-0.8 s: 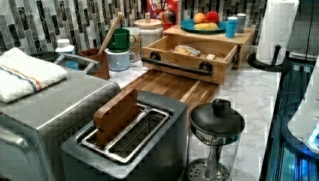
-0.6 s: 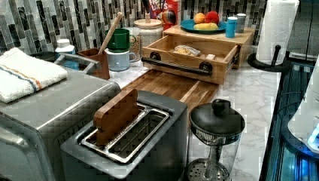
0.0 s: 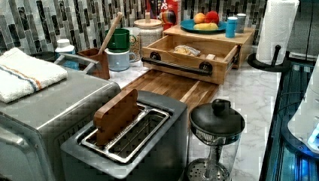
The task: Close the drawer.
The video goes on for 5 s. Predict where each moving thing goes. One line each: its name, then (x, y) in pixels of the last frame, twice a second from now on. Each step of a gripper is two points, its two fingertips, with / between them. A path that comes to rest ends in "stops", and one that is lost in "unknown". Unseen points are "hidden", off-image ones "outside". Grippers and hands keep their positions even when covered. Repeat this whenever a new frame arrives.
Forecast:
wooden drawer with black handle: (190, 58) (190, 58) (190, 58) (190, 58) (190, 58) (190, 58) (190, 58) (192, 57) (195, 55) (198, 52) (202, 49)
black robot gripper: (155, 18)/(159, 14) (151, 27)/(168, 18) (148, 39)/(161, 32) (146, 51)/(154, 47) (144, 62)/(147, 61) (157, 77)/(160, 76) (166, 85)/(168, 84) (166, 78)/(168, 77) (169, 73)/(172, 71) (174, 68)/(177, 67) (179, 62)/(182, 61)

